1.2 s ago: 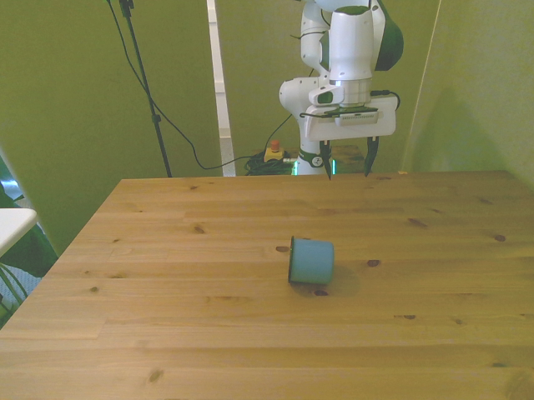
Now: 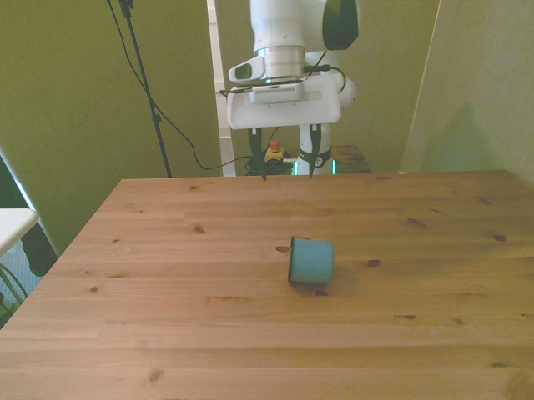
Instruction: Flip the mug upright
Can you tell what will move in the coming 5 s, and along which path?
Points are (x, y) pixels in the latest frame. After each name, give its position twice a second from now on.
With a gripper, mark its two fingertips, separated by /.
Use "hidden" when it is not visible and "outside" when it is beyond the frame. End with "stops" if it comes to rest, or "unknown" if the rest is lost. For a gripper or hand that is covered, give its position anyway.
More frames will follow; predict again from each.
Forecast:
gripper: (267, 175)/(309, 174) (241, 208)/(283, 202) (259, 237)/(297, 223) (284, 249)/(319, 230) (295, 261)/(328, 240) (312, 260)/(340, 232) (321, 252)/(346, 221) (322, 251)/(346, 219) (325, 253)/(344, 227) (330, 251)/(340, 238) (334, 243)/(335, 243)

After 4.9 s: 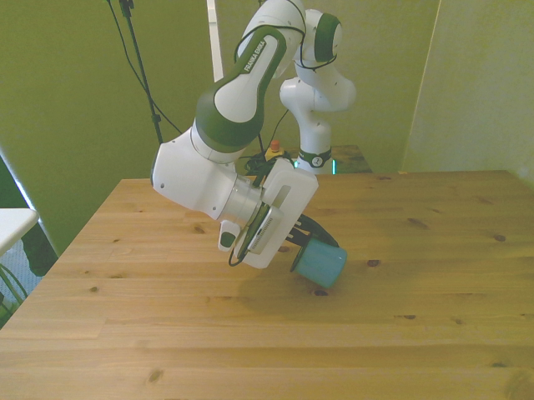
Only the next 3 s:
gripper: (334, 245)/(336, 242) (328, 242)/(328, 242) (332, 252)/(332, 252) (339, 250)/(339, 250) (337, 253)/(337, 253) (333, 252)/(342, 251) (328, 214)/(356, 210)

